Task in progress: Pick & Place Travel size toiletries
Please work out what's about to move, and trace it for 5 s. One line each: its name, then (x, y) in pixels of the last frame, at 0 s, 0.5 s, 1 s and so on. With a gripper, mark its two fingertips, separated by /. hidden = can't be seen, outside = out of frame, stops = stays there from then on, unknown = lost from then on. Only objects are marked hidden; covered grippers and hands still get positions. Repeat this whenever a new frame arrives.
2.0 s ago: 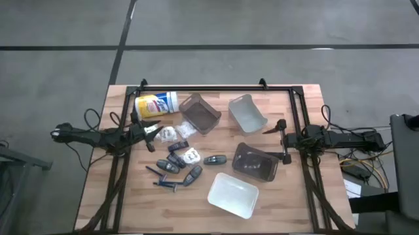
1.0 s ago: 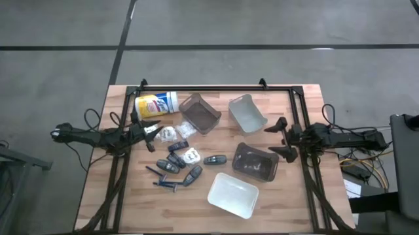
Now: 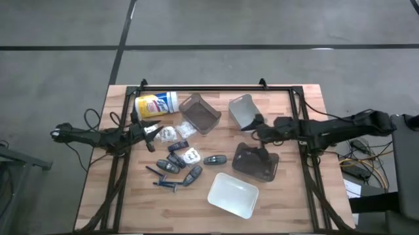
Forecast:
robot's right gripper: (241, 149)/(240, 131) (242, 149)/(240, 131) (233, 151)/(233, 134) (219, 153)/(218, 136) (216, 156)/(215, 140) (216, 157)/(215, 141) (215, 157)/(215, 142) (215, 157)/(215, 142) (210, 158)/(211, 142) (209, 164)/(207, 148) (213, 169)/(211, 153)

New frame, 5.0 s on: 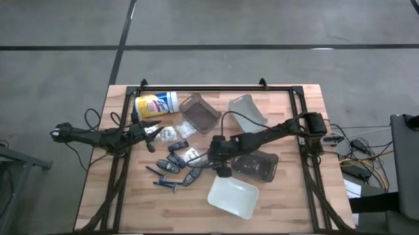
dark roll-on deodorant bottle: (212, 163) (213, 163) (213, 163) (214, 163) (218, 161) (218, 162) (218, 162) (218, 162) (218, 162) (219, 161) (222, 158)
robot's right gripper: (213, 169)/(211, 153) (217, 172)/(215, 156) (217, 169)/(215, 158) (219, 166)/(217, 158) (222, 155)/(221, 149) (221, 150)/(220, 147) (218, 157)/(216, 148) (216, 162)/(214, 150) (218, 169)/(216, 157) (219, 167)/(217, 158) (224, 166)/(221, 158)

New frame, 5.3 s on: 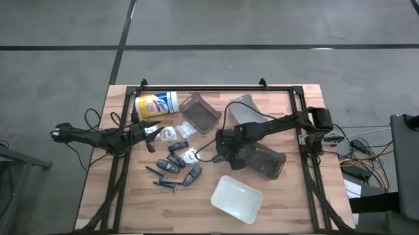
dark roll-on deodorant bottle: (223, 157) (227, 139) (237, 117) (244, 102) (245, 102) (245, 107) (245, 113) stops
robot's right gripper: (226, 160)/(223, 153) (229, 146)/(226, 138) (240, 123)/(239, 113) (245, 107)/(246, 99) (244, 107)/(246, 99) (245, 113)/(245, 106) (245, 115)/(246, 106) (244, 115)/(246, 105) (238, 111)/(240, 101) (230, 116)/(229, 106) (228, 121)/(228, 113)

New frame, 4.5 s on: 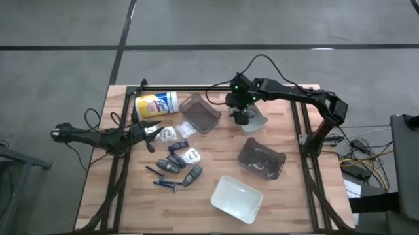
robot's left gripper: (161, 122)/(164, 128) (161, 122)/(164, 128) (161, 122)/(164, 128) (161, 122)/(164, 128) (161, 122)/(164, 128) (161, 122)/(164, 128) (161, 122)/(163, 128) (161, 122)/(164, 128) (162, 123)/(164, 129) (170, 128)/(172, 133) (178, 136)/(179, 142)
robot's right gripper: (230, 116)/(229, 106) (228, 121)/(228, 113) (223, 133)/(223, 124) (219, 140)/(218, 129) (213, 145)/(212, 133) (215, 149)/(215, 138) (223, 151)/(221, 142) (232, 140)/(230, 132) (235, 137)/(234, 128) stops

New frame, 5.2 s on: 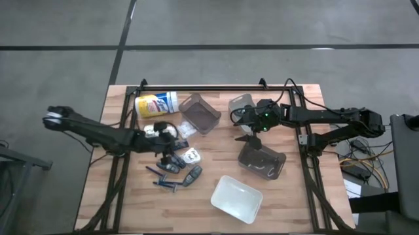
clear bag of cotton swabs: (186, 129) (186, 129) (186, 129) (186, 129) (186, 129) (185, 131) (193, 121) (201, 110) (204, 108) (205, 111) (206, 113)
robot's left gripper: (178, 138)/(179, 144) (178, 137)/(179, 142) (183, 130)/(186, 135) (185, 130)/(187, 135) (185, 132)/(185, 132) (184, 131)/(184, 132) (193, 114)/(193, 114) (201, 107)/(201, 107) (204, 107)/(205, 107) stops

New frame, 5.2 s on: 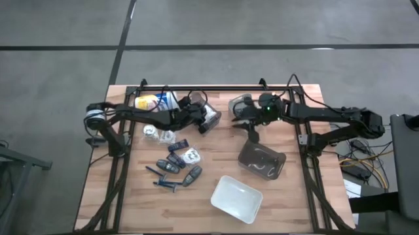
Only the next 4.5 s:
robot's left gripper: (203, 108)/(206, 113) (204, 129)/(206, 135) (186, 142)/(188, 147) (180, 146)/(181, 152) (182, 149)/(183, 155) (185, 152)/(186, 157) (190, 152)/(191, 158) (192, 155)/(193, 160) (192, 157)/(192, 157) (192, 155)/(192, 155)
robot's right gripper: (232, 126)/(232, 122) (232, 106)/(232, 99) (233, 101)/(233, 92) stops

